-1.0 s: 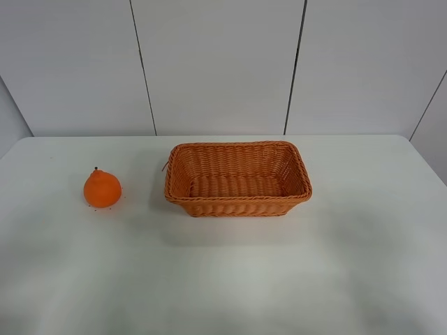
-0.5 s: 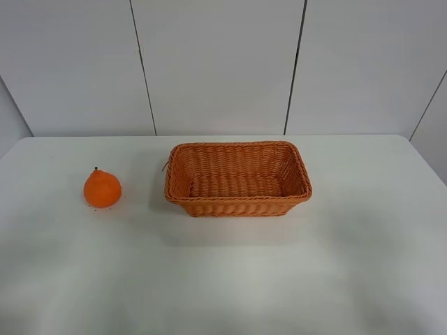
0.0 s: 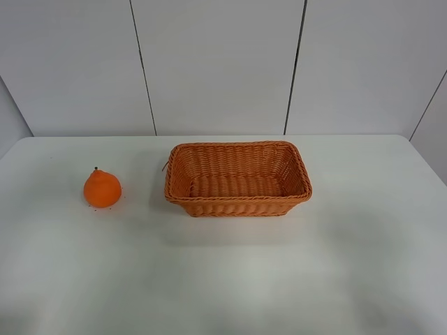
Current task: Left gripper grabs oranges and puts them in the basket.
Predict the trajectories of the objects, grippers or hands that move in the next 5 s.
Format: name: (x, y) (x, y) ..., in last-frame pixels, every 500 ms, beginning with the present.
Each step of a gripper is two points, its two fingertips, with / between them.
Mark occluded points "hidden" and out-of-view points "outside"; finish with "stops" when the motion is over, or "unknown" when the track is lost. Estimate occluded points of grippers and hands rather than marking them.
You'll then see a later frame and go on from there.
orange: (102, 189) (102, 189) (102, 189) (102, 189) (102, 189) (102, 189) (99, 190) (97, 184) (115, 155) (133, 125) (191, 139)
black left gripper: outside (8, 141)/(42, 139) (47, 158)/(87, 156) (70, 158)/(105, 156) (78, 171)/(112, 169) (85, 186)/(116, 184) (88, 186)/(110, 191) (87, 177)/(103, 184) (105, 147)/(120, 155) (124, 117)/(138, 125) (182, 130)/(195, 140)

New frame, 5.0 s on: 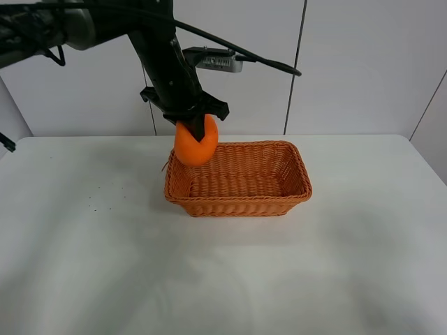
orange: (196, 140) (213, 157) (217, 175) (221, 177) stops
black left gripper: (187, 131)/(200, 142) (206, 149)/(216, 158) (210, 166)/(221, 174) (203, 150)/(229, 160) (180, 119)/(213, 128) (138, 107)/(171, 113) (74, 107)/(108, 108) (59, 117)/(94, 117) (32, 183)/(54, 181) (3, 255)/(10, 252) outside

